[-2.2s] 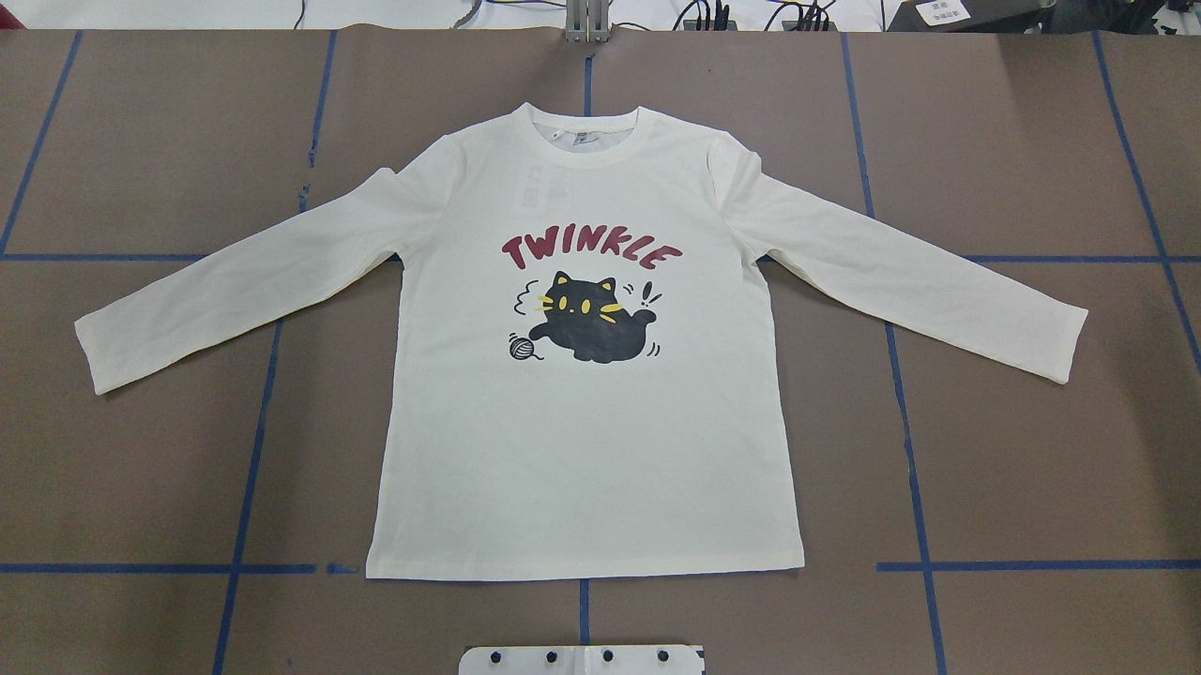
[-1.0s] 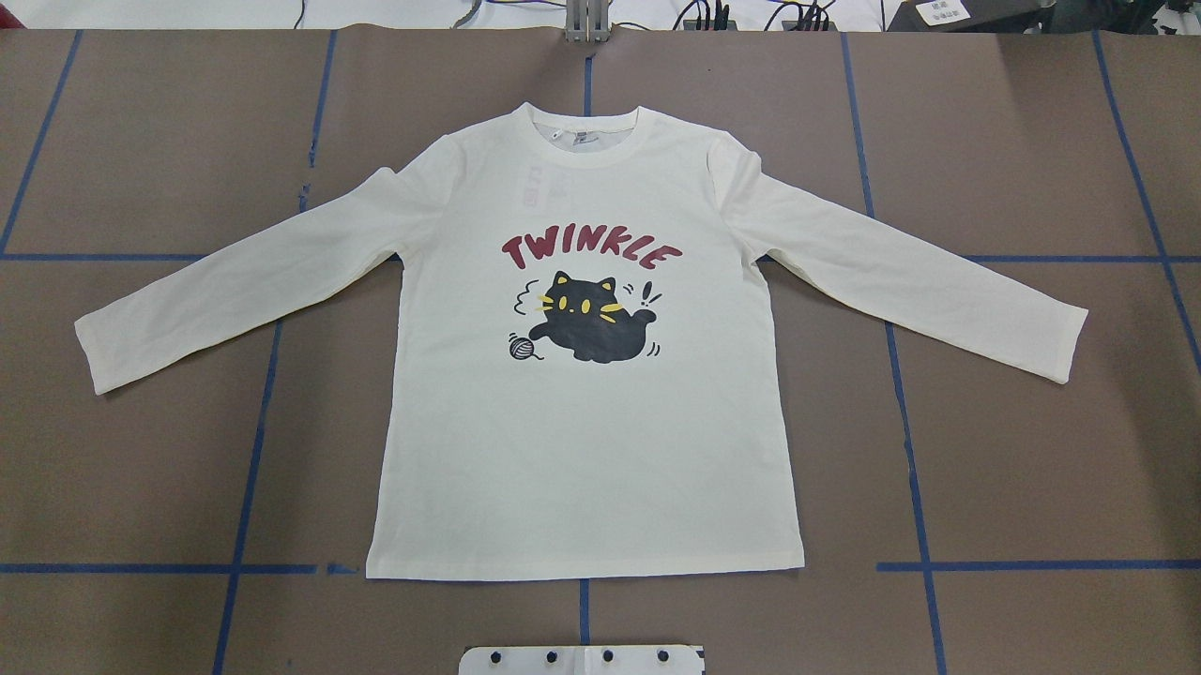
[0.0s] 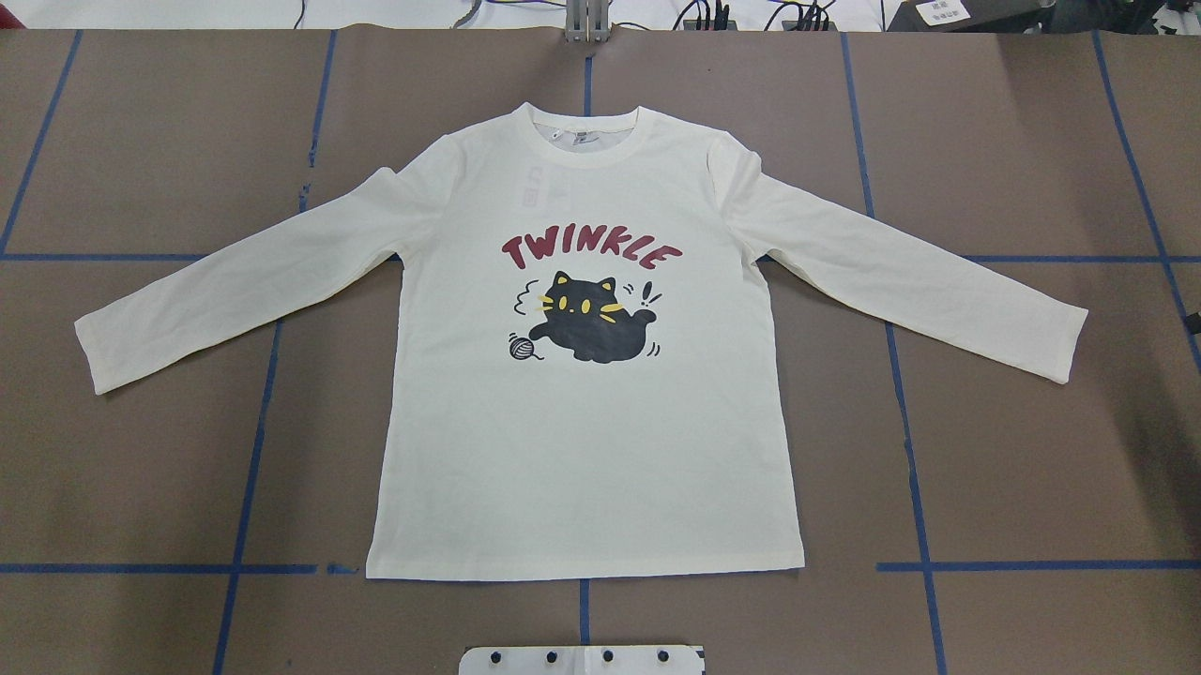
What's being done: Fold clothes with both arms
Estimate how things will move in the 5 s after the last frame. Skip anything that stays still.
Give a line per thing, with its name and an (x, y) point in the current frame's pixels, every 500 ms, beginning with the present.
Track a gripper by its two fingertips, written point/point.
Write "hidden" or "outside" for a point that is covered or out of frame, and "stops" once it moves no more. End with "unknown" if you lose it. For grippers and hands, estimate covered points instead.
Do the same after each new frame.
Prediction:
white long-sleeve shirt: (582, 337) (582, 337) (582, 337) (582, 337) (579, 337) (571, 337) (556, 337) (544, 341) stops
robot's right gripper: (1141, 304)/(1199, 300) (1070, 302)/(1122, 303) (1061, 306)/(1106, 308) (1076, 309)/(1081, 309) (1056, 291)/(1057, 291) (876, 230)/(877, 230) (592, 223)/(593, 223) (437, 257)/(438, 257) (395, 285)/(395, 285) (360, 278)/(385, 286) (441, 249)/(513, 281)

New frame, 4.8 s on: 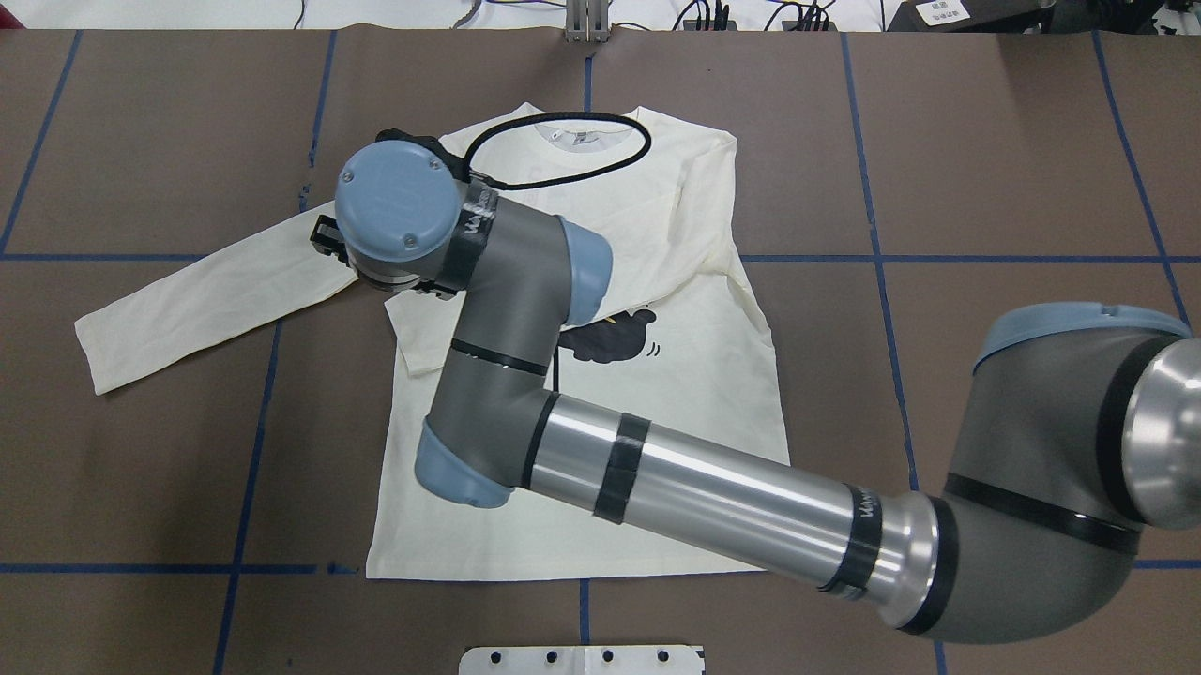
white long-sleeve shirt: (540, 341) (540, 341) (540, 341) (540, 341) (540, 341) (540, 341) (546, 342) (557, 344) (567, 345) (574, 348) (581, 350)
robot's left gripper: outside outside/(24, 295) (31, 309)/(86, 305) (51, 296)/(99, 295) (77, 318)/(115, 318) (87, 321)/(107, 322) (107, 319)/(108, 319) (154, 313)/(154, 313) (397, 249)/(397, 249) (666, 258)/(667, 258) (782, 298)/(784, 297)
robot's right gripper: (367, 262)/(424, 284) (604, 232)/(674, 261) (826, 221)/(894, 237) (896, 235)/(965, 246) (900, 237)/(969, 249) (898, 237)/(967, 249) (898, 238)/(967, 250) (910, 234)/(979, 246) (957, 237)/(1026, 249) (1017, 255)/(1086, 267) (1031, 264)/(1100, 275)

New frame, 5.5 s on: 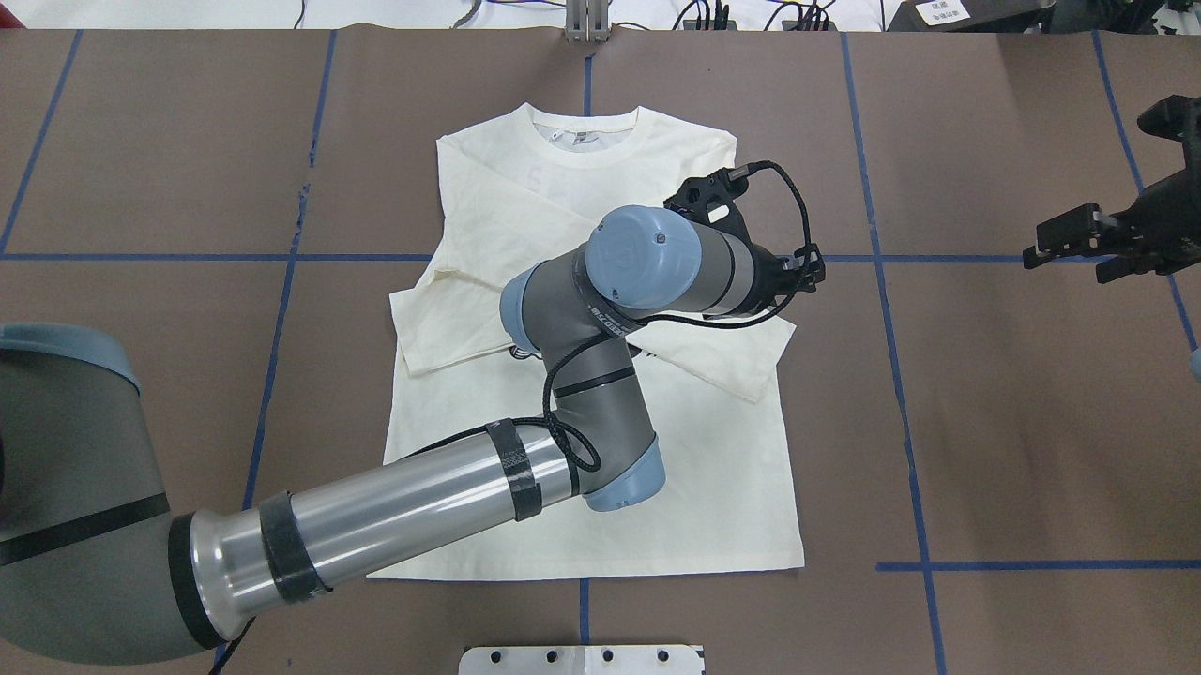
robot's left gripper: (776, 292)/(802, 281) (658, 297)/(704, 278) (527, 310)/(576, 300) (453, 306)/(502, 300) (442, 309)/(492, 302) (431, 314)/(483, 307) (426, 318)/(478, 310) (425, 318)/(477, 310) (424, 318)/(478, 310) (412, 325)/(465, 317) (379, 359)/(431, 345)
robot's right gripper: (1023, 262)/(1092, 275) (913, 309)/(981, 331) (795, 412)/(861, 445) (764, 494)/(824, 537) (779, 516)/(837, 562) (778, 537)/(837, 581) (773, 545)/(830, 588) (773, 550)/(826, 589) (792, 568)/(797, 572) (794, 560)/(794, 560) (793, 553)/(793, 553)

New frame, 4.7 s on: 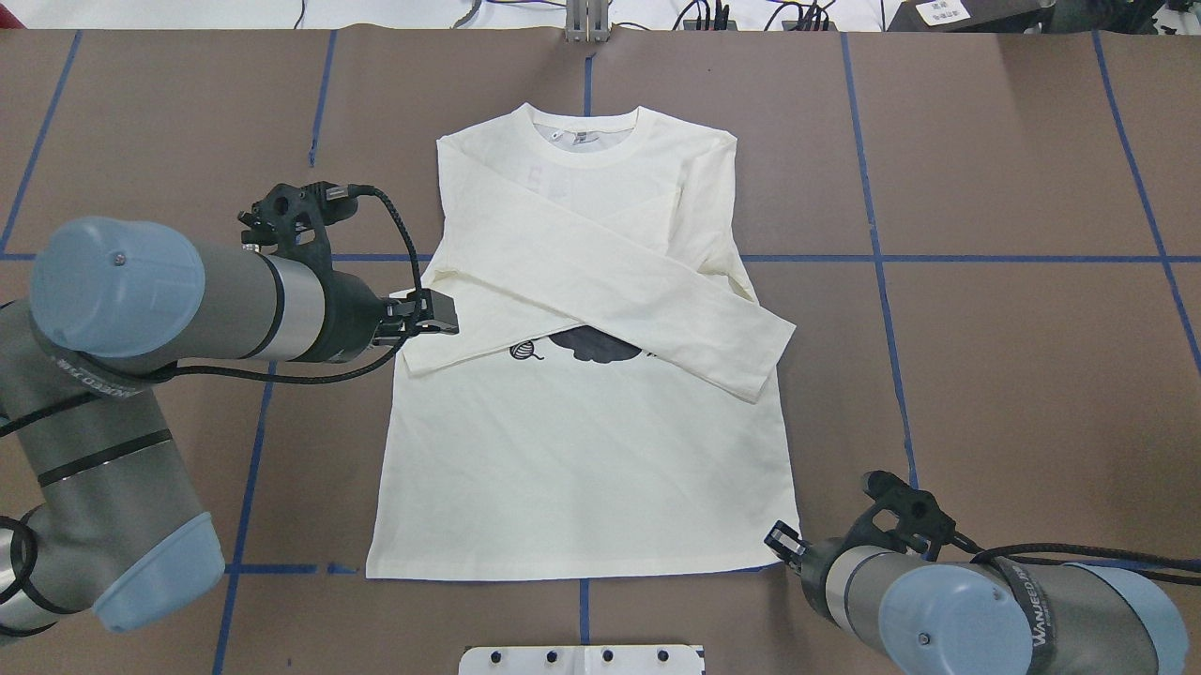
robot's left gripper: (402, 334)/(455, 322) (365, 373)/(417, 359) (340, 417)/(390, 405) (340, 492)/(391, 476) (350, 545)/(400, 528) (358, 553)/(406, 538) (358, 557)/(404, 543) (358, 562)/(399, 549) (361, 570)/(397, 558) (381, 571)/(382, 570) (374, 591)/(375, 591)

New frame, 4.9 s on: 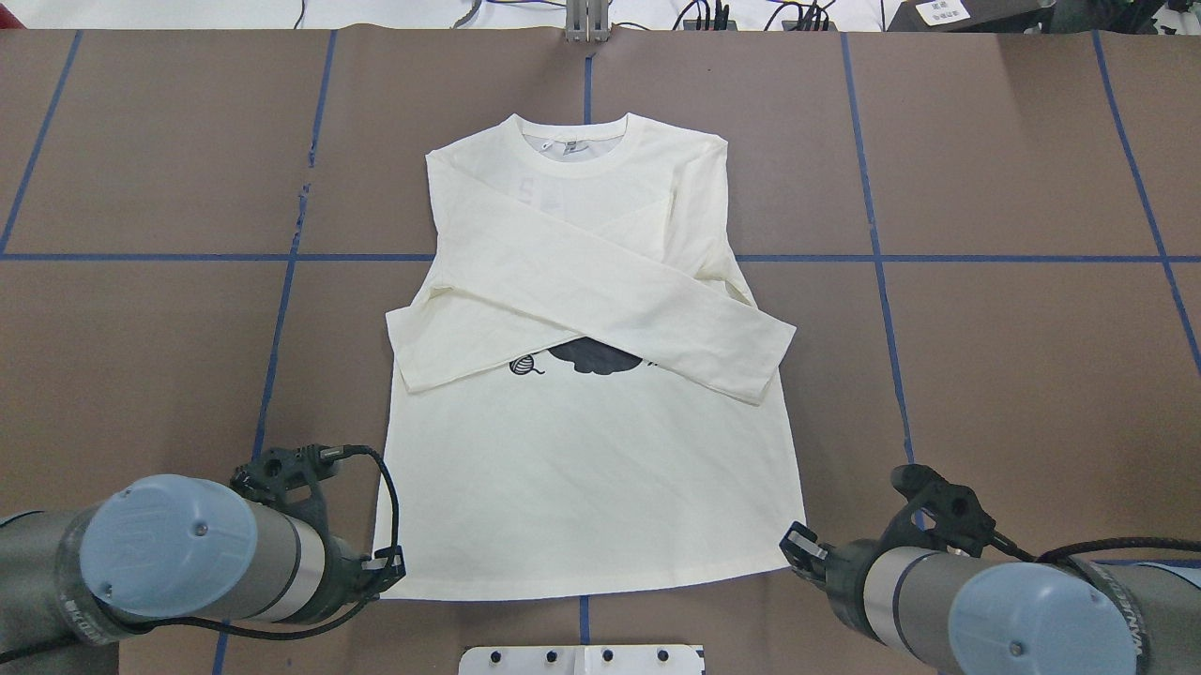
white long-sleeve shirt: (587, 367) (593, 397) (593, 339) (593, 291) (589, 276) (588, 270) (589, 270) (589, 270) (589, 270) (589, 270) (602, 283)
robot's left gripper: (374, 588)/(375, 588) (377, 601)/(378, 601) (408, 396)/(408, 396) (390, 245)/(390, 245) (390, 189)/(390, 188) (397, 181)/(398, 180) (387, 180)/(411, 171) (374, 185)/(403, 174) stops
robot's right gripper: (800, 565)/(801, 565) (828, 586)/(828, 586) (815, 423)/(816, 423) (798, 252)/(799, 253) (772, 187)/(772, 187) (760, 180)/(762, 181) (745, 180)/(774, 195) (758, 268)/(804, 300) (756, 316)/(800, 348) (763, 341)/(796, 364) (776, 354)/(777, 354)

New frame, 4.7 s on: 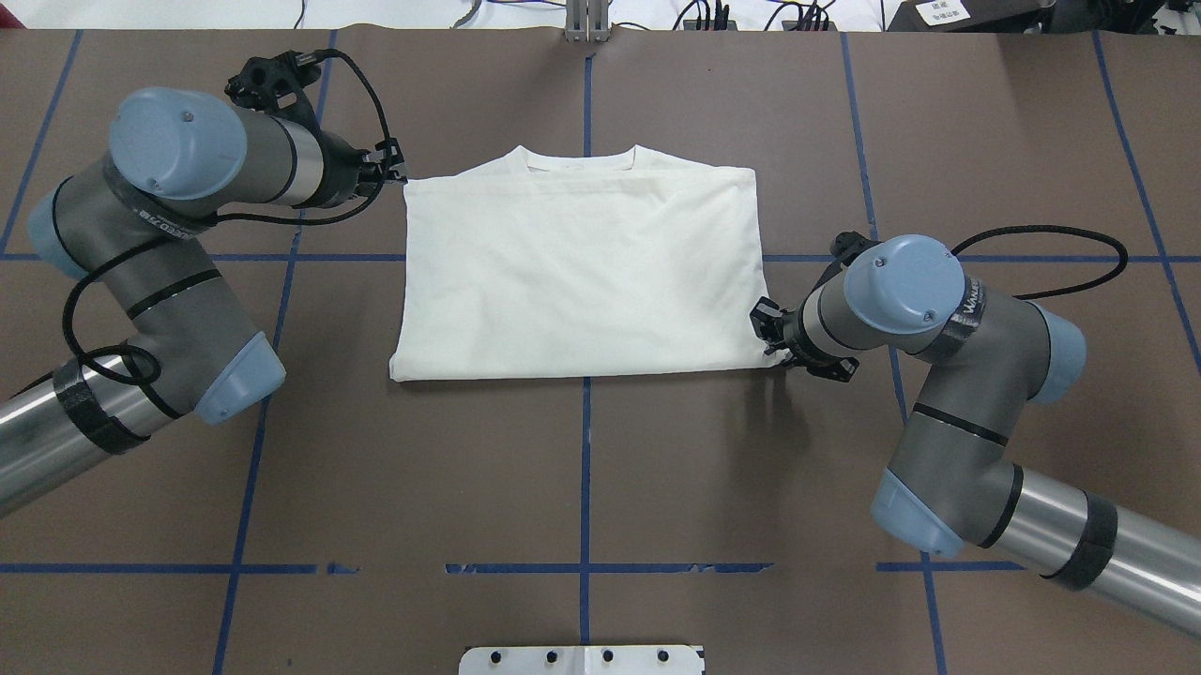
white long-sleeve shirt: (589, 270) (609, 289) (639, 321) (705, 423) (755, 510) (758, 516) (758, 516) (758, 516) (758, 516) (749, 506) (704, 459)
robot's left gripper: (373, 188)/(403, 176) (369, 190)/(398, 178) (374, 190)/(403, 178) (392, 200)/(422, 188) (410, 227)/(445, 213) (451, 358)/(490, 337) (500, 506)/(547, 480) (516, 511)/(562, 486) (517, 501)/(559, 479) (519, 466)/(533, 459) (491, 356)/(494, 355)
robot's right gripper: (769, 347)/(788, 360) (779, 357)/(780, 358) (839, 464)/(840, 465) (883, 660)/(884, 661) outside (847, 598)/(930, 640) (826, 371)/(894, 420) (830, 345)/(897, 392) stops

